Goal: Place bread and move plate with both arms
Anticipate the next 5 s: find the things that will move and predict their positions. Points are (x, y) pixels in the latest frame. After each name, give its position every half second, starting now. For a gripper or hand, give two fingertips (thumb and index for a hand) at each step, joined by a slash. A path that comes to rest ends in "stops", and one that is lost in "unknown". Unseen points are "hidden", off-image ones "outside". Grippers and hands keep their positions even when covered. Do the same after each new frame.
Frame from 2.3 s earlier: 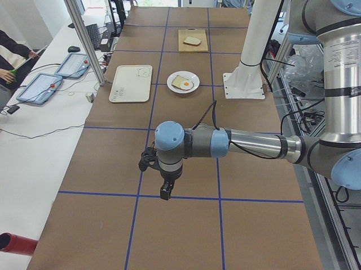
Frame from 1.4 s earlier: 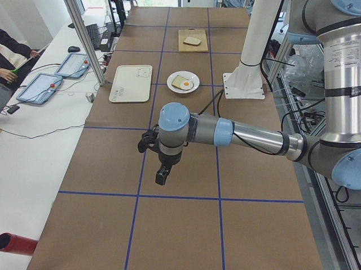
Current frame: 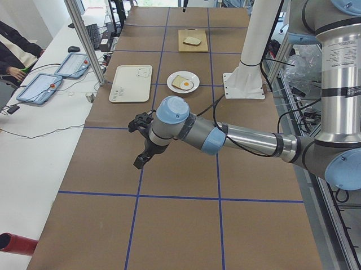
plain bread slice: (192, 41) (192, 41) (192, 41) (192, 41) (192, 41) (192, 41) (192, 41) (189, 40) (187, 40) (181, 42) (177, 52)
human hand on the left: (26, 74)/(24, 78) (24, 74)/(22, 79) (22, 75)/(19, 79) stops
robot's right gripper: (184, 9)/(184, 7) (187, 22)/(189, 19) (189, 31)/(191, 28) (190, 34)/(192, 31) (191, 35)/(192, 33) (191, 36)/(192, 34) (191, 36)/(191, 35) (191, 33)/(191, 33) (187, 30)/(187, 30) (178, 31)/(178, 31) (174, 42)/(174, 42)

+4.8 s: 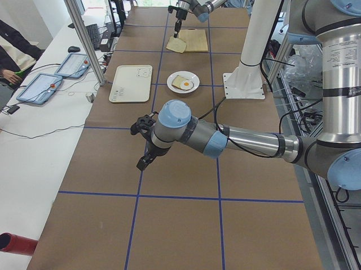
plain bread slice: (176, 45) (178, 61) (179, 75) (180, 80) stops
robot's left gripper: (142, 168)/(157, 153) (143, 168)/(157, 153) (143, 168)/(157, 153) (143, 167)/(157, 152) (143, 165)/(157, 150) (148, 148)/(159, 132) (160, 118)/(166, 102) (172, 100)/(174, 85) (180, 97)/(179, 83) (182, 94)/(180, 83) (181, 94)/(180, 87)
robot's right gripper: (175, 35)/(175, 36) (176, 53)/(176, 53) (178, 67)/(178, 67) (178, 71)/(178, 71) (176, 65)/(176, 65) (164, 50)/(166, 47) (164, 27)/(164, 22) (178, 7)/(177, 2) (186, 2)/outside stops

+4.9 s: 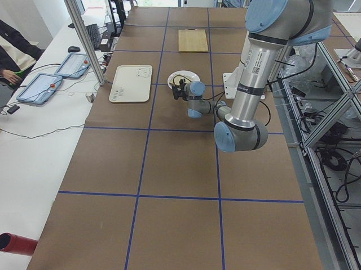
plain bread slice: (181, 80) (181, 79) (181, 79) (182, 78) (182, 75) (182, 73) (169, 73) (150, 74) (130, 75) (127, 76) (128, 78)
white round plate: (183, 81) (184, 80) (184, 80) (184, 79) (184, 77) (183, 75) (171, 75) (151, 76) (131, 77) stops
bread slice with fried egg: (183, 82) (183, 82) (183, 81) (183, 80) (183, 78) (183, 76) (170, 76) (151, 77) (131, 79) stops
robot's left gripper: (181, 94)/(180, 86) (181, 93)/(180, 86) (181, 91)/(181, 88) (183, 92)/(183, 88) (186, 91)/(185, 88) (186, 85)/(186, 84) (182, 75)/(182, 74) (161, 73)/(161, 72) (139, 80)/(139, 80) (139, 84)/(139, 83) (148, 87)/(145, 76)

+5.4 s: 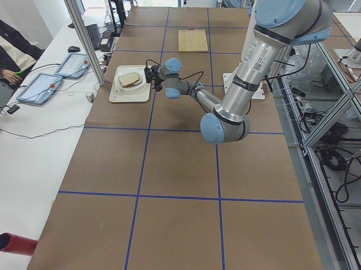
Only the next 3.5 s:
human hand on the left: (21, 77)/(18, 81) (21, 77)/(18, 81) (21, 77)/(18, 81) (21, 77)/(18, 81) (20, 76)/(18, 80) (15, 63)/(15, 67) (11, 51)/(11, 54) (6, 38)/(8, 42)
human hand on the right: outside outside outside outside (40, 53)/(43, 54) (28, 44)/(31, 46) (16, 35)/(18, 38) (4, 26)/(6, 30)
robot's left gripper: (153, 89)/(151, 76) (143, 120)/(148, 106) (135, 161)/(147, 146) (148, 190)/(157, 171) (161, 203)/(167, 182) (163, 204)/(170, 183) (165, 205)/(171, 184) (167, 207)/(173, 185)

